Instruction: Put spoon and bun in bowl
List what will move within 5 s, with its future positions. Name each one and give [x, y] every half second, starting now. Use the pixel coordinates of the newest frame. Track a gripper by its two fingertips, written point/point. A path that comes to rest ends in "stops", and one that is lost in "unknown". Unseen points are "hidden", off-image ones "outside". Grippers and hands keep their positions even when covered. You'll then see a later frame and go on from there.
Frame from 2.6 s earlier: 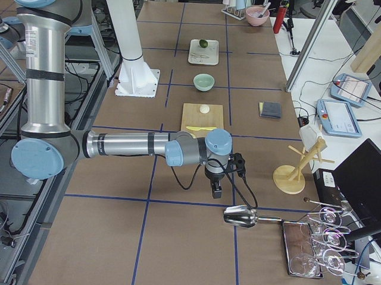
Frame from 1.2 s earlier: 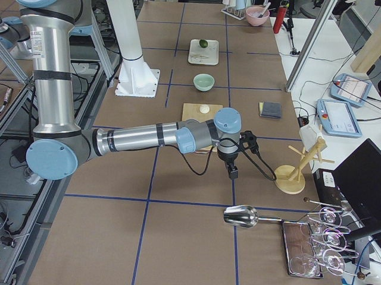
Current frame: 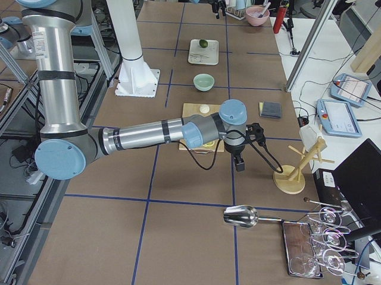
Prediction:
white spoon: [201, 56] [201, 56] [201, 56] [201, 56] [201, 56] [201, 56] [201, 56] [202, 59] [202, 64] [201, 70] [203, 74]
robot's left gripper: [222, 21]/[217, 24] [214, 38]/[211, 43] [205, 49]/[203, 54] [204, 53]/[202, 57] [203, 54]/[202, 58] [203, 56]/[202, 58] [204, 55]/[203, 56] [207, 59]/[207, 60] [205, 70]/[207, 71] [203, 74]/[204, 76] [207, 73]/[208, 74]

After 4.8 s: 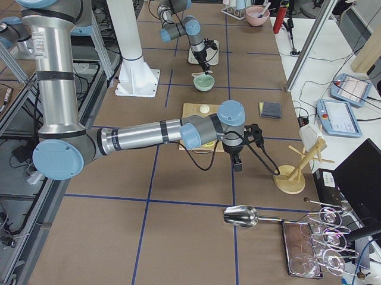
white spoon: [201, 73] [205, 77] [207, 79] [207, 78] [207, 78] hidden hidden hidden hidden hidden [207, 78]
robot's left gripper: [205, 73]/[206, 75] [209, 73]/[210, 75] [207, 69]/[211, 75] [216, 47]/[215, 53] [230, 17]/[225, 25] [223, 3]/[219, 9] outside stops
robot's right gripper: [231, 150]/[236, 169] [231, 150]/[236, 169] [231, 149]/[237, 168] [232, 141]/[238, 159] [226, 124]/[235, 140] [225, 107]/[233, 121] [222, 90]/[228, 102] [210, 95]/[215, 105] [204, 102]/[208, 110] [200, 104]/[203, 110] [199, 106]/[201, 110]

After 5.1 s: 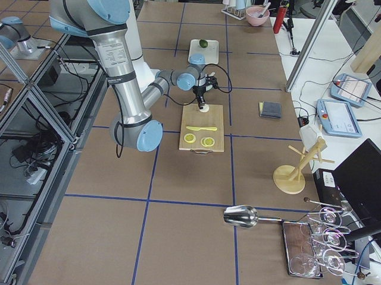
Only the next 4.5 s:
white round bun: [204, 108] [207, 90] [206, 87] stops
robot's right gripper: [200, 106]/[201, 109] [203, 90]/[204, 91] [204, 77]/[204, 78] [202, 75]/[204, 80] [215, 72]/[219, 82] [237, 92]/[246, 103] [238, 135]/[249, 151] [215, 171]/[221, 190] [209, 178]/[213, 198] [210, 178]/[213, 198]

